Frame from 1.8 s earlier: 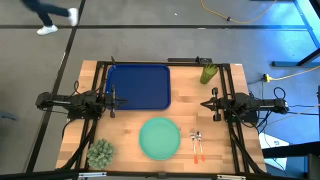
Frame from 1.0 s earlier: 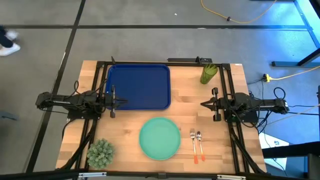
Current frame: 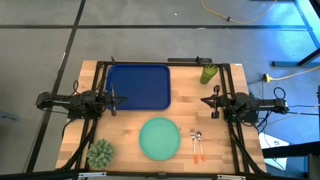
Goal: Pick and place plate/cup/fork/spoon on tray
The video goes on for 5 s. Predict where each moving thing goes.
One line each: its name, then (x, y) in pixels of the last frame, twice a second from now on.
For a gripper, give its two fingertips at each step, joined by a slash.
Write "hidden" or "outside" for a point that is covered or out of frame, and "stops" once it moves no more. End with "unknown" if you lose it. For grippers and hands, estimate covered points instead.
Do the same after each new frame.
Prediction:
robot's left gripper: (128, 98)/(128, 98) (123, 89)/(123, 90) (125, 90)/(125, 91) (128, 94)/(129, 95) (128, 93)/(129, 94) (131, 96)/(132, 98) (138, 108)/(139, 110) (144, 117)/(144, 120) (147, 122)/(147, 125) (147, 122)/(148, 125) (147, 120)/(148, 122)

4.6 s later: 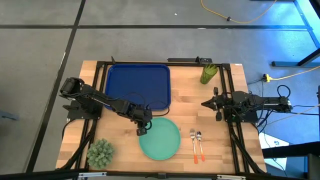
teal round plate: (159, 138) (159, 138) (160, 139) (160, 139) (160, 139) (159, 141) (157, 145) (146, 146) (137, 146) stops
robot's left gripper: (147, 122)/(147, 124) (147, 119)/(148, 121) (145, 118)/(147, 120) (146, 120)/(147, 122) (147, 121)/(148, 123) (147, 125)/(149, 126) (145, 129)/(145, 129) (134, 129)/(134, 129) (127, 126)/(127, 126) (127, 125)/(128, 126) (130, 126)/(131, 128)

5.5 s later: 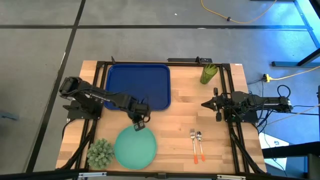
blue plastic tray: (138, 87) (138, 87) (138, 87) (139, 88) (142, 91) (143, 93) stops
robot's left gripper: (139, 118)/(140, 120) (148, 102)/(148, 102) (148, 99)/(148, 99) (152, 104)/(152, 104) (158, 109)/(158, 109) (162, 115)/(162, 115) (165, 117)/(165, 117) (166, 111)/(166, 111) (160, 105)/(160, 105) (145, 103)/(145, 103) (138, 102)/(138, 102)
robot's right gripper: (201, 105)/(201, 105) (201, 105)/(201, 105) (201, 105)/(201, 105) (201, 105)/(201, 105) (201, 105)/(201, 105) (201, 105)/(201, 105) (201, 105)/(201, 105) (201, 105)/(201, 105) (200, 101)/(200, 101) (188, 102)/(188, 102) (173, 98)/(173, 98)

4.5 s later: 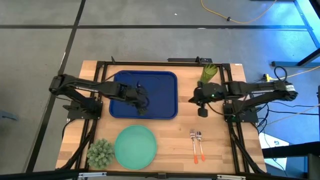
blue plastic tray: (144, 94) (144, 94) (144, 95) (145, 95) (147, 96) (151, 99) (154, 102) (156, 104) stops
robot's left gripper: (145, 103)/(145, 103) (138, 102)/(138, 102) stops
robot's right gripper: (188, 102)/(188, 102) (173, 98)/(173, 98) (170, 103)/(170, 102) (172, 108)/(172, 108) (177, 110)/(177, 110) (181, 114)/(181, 114) (186, 116)/(186, 116) (187, 120)/(187, 120) (183, 113)/(183, 113) (182, 105)/(182, 104) (184, 101)/(186, 98)

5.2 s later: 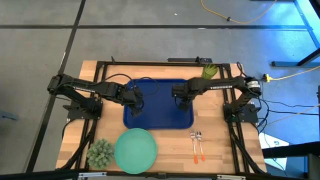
green translucent cup: (209, 73) (209, 73) (209, 73) (209, 73) (209, 73) (209, 73) (209, 73) (209, 73) (210, 73) (209, 69) (189, 72)
robot's left gripper: (138, 102)/(138, 102) (138, 102)/(138, 102) (138, 99)/(138, 99) (138, 97)/(138, 97) (138, 97)/(138, 97) (144, 96)/(144, 96) stops
robot's right gripper: (186, 98)/(187, 96) (194, 82)/(196, 80) (204, 70)/(206, 68) (204, 70)/(206, 69) (204, 70)/(207, 69) (204, 70)/(207, 69) (204, 71)/(206, 69) (206, 76)/(209, 74) (206, 76)/(207, 76) (205, 72)/(205, 72) (189, 77)/(190, 76)

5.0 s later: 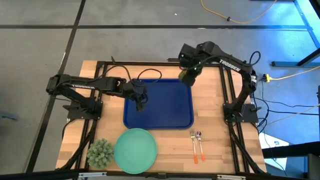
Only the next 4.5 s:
green translucent cup: (189, 72) (186, 84) (185, 85) stops
robot's left gripper: (147, 97)/(147, 97) (142, 94)/(142, 94) (142, 94)/(142, 94) (142, 94)/(142, 94) (142, 94)/(142, 94) (142, 94)/(142, 94) (142, 94)/(142, 94) (142, 94)/(142, 94) (142, 95)/(142, 95) (138, 103)/(138, 104)
robot's right gripper: (189, 77)/(190, 76) (185, 88)/(185, 88) (183, 90)/(184, 89) (183, 90)/(183, 90) (183, 91)/(183, 90) (183, 91)/(183, 90) (183, 91)/(183, 89) (182, 89)/(183, 88) (177, 84)/(178, 82) (176, 78)/(177, 76)

